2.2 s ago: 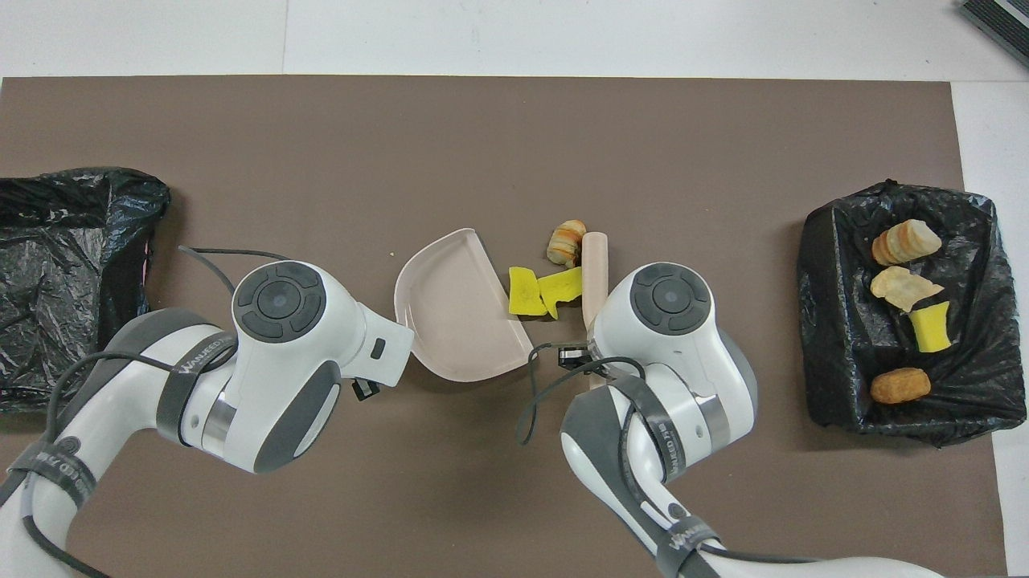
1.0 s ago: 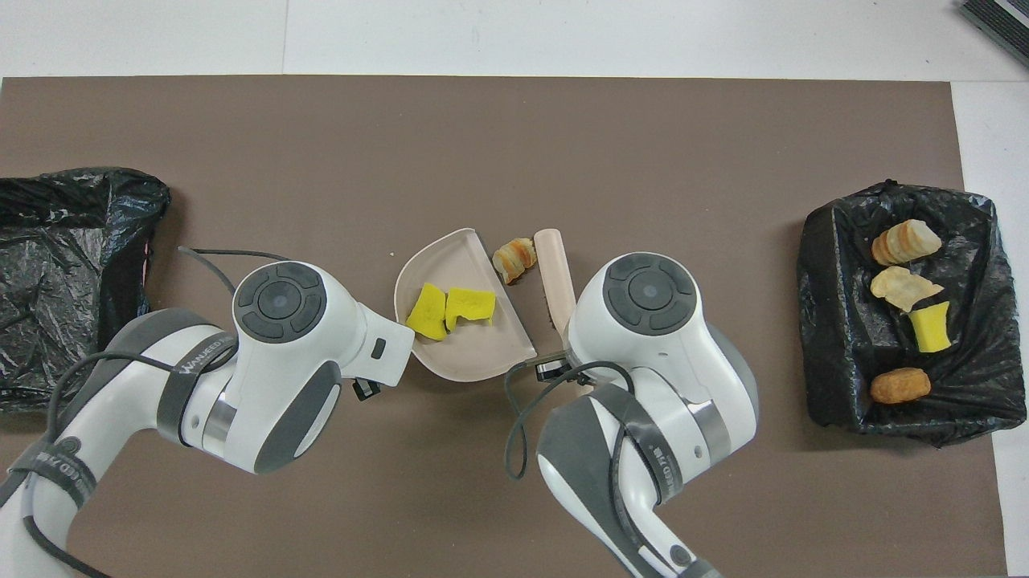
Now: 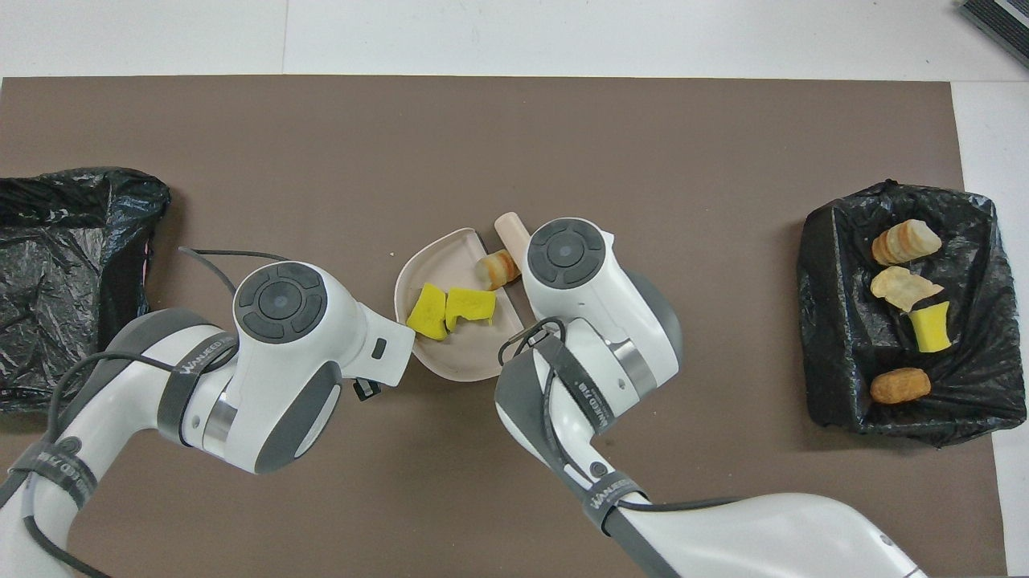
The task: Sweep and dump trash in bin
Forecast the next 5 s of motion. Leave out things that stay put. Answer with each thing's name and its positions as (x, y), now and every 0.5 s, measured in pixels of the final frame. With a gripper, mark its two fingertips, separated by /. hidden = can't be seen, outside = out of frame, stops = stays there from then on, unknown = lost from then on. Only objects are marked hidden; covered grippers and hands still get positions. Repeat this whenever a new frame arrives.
beige dustpan: (447, 311) (447, 311) (444, 299) (385, 252) (276, 227) (110, 217) hidden hidden hidden hidden hidden
beige hand brush: (553, 302) (532, 326) (605, 299) (580, 344) (534, 398) (481, 441) (469, 453) (464, 461) stops
small croissant piece: (500, 268) (474, 310) (470, 291) (411, 238) (304, 205) (137, 190) hidden hidden (29, 273) (59, 277) (68, 278)
yellow sponge piece: (428, 311) (431, 321) (429, 310) (370, 267) (265, 243) (97, 236) hidden hidden hidden (18, 313) (21, 297)
yellow sponge piece: (469, 307) (474, 350) (478, 331) (425, 279) (324, 242) (158, 228) hidden hidden hidden hidden (0, 270)
robot's left gripper: (366, 364)/(357, 346) (366, 365)/(357, 347) (374, 366)/(361, 351) (344, 334)/(328, 320) (222, 322)/(201, 311) (25, 323)/(2, 314) outside outside outside outside outside
robot's right gripper: (579, 326)/(565, 335) (563, 348)/(551, 358) (637, 330)/(622, 339) (624, 387)/(604, 393) (557, 441)/(538, 444) (492, 489)/(473, 491) (480, 493)/(459, 495) (508, 478)/(443, 480) (587, 427)/(514, 438) (712, 354)/(639, 379) (872, 301)/(795, 325)

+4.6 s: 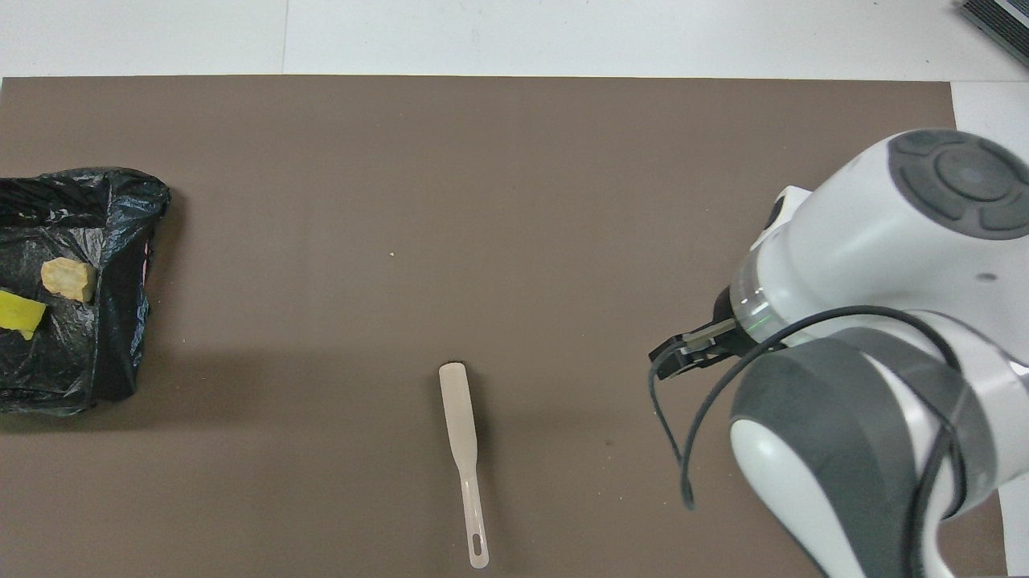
beige dustpan: hidden hidden hidden hidden (3, 228) (22, 226) (60, 220) (166, 214) (293, 206) (415, 218) (483, 229)
yellow sponge piece: (18, 313) (22, 292) (16, 287) (13, 284) (13, 284) (13, 284) (13, 284) (13, 284) hidden (13, 284) (13, 284)
yellow sponge piece: hidden (0, 270) hidden (18, 210) hidden hidden hidden hidden hidden (18, 210) (18, 210)
robot's left gripper: outside outside outside outside outside outside outside (73, 298)/(48, 283) (264, 307)/(237, 301) (413, 313)/(389, 311) (484, 307)/(464, 306)
robot's right gripper: (746, 338)/(674, 364) (899, 295)/(821, 315) (985, 271)/(901, 280) (1024, 263)/(938, 274) (999, 270)/(910, 273) stops

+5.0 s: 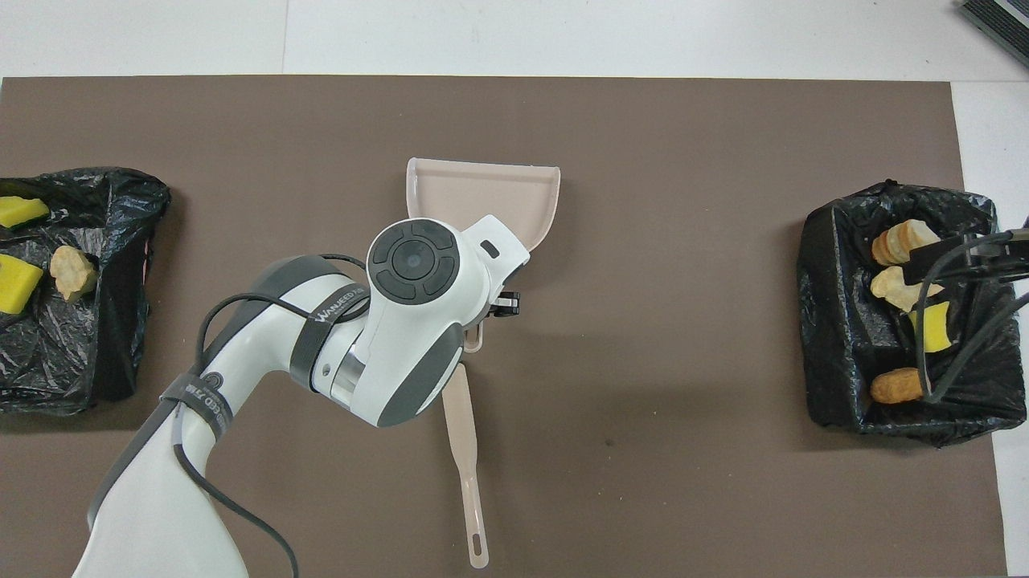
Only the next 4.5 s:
robot's left gripper: (485, 308)/(464, 307) (494, 312)/(474, 312) (495, 316)/(476, 316) (506, 300)/(447, 305) (411, 260)/(342, 275) (269, 284)/(194, 291) (165, 288)/(88, 283) (77, 275)/outside (72, 280)/outside (90, 280)/outside

